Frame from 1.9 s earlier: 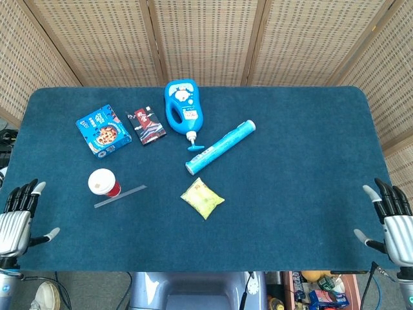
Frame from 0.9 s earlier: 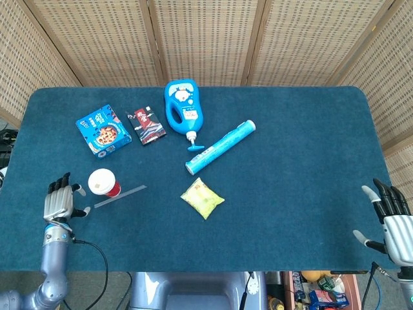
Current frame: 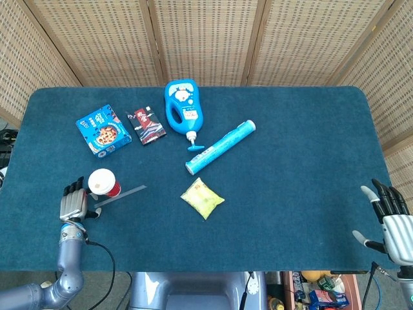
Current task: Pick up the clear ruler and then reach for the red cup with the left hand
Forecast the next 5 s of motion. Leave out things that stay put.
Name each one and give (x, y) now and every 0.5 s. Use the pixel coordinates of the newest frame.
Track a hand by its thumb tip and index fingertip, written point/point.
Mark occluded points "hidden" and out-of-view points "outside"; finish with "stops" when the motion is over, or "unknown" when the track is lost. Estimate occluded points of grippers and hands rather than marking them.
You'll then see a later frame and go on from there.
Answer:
clear plastic straw (ruler-like stick): (121, 196) (121, 196) (120, 195) (121, 196) (124, 204) (120, 211) (110, 201) (100, 177) (86, 165) (71, 169) (71, 172)
left robot hand: (100, 209)/(97, 199) (101, 209)/(98, 201) (100, 207)/(98, 204) (101, 208)/(98, 205) (101, 212)/(99, 209) (94, 214)/(92, 210) (81, 198)/(81, 194) (70, 172)/(73, 167) (59, 160)/(62, 155) (47, 163)/(51, 159) (50, 166)/(54, 162)

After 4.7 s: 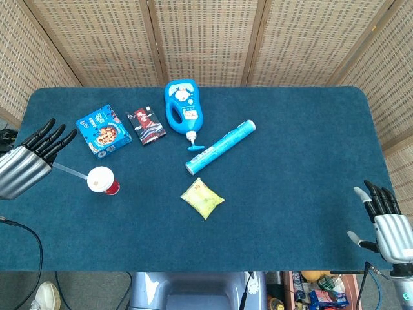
clear plastic straw (ruler-like stick): (70, 171) (72, 173) (75, 174) (74, 174) (75, 174) (78, 176) (85, 179) (93, 184) hidden hidden (94, 186)
left robot hand: (47, 165)/(51, 161) (52, 167)/(56, 163) (58, 170)/(62, 165) (56, 169)/(60, 165) (58, 170)/(62, 166) (61, 172)/(65, 167) (73, 176)/(77, 172) (86, 183)/(90, 178) (96, 185)/(101, 180) (103, 185)/(121, 165) (68, 184)/(77, 145)

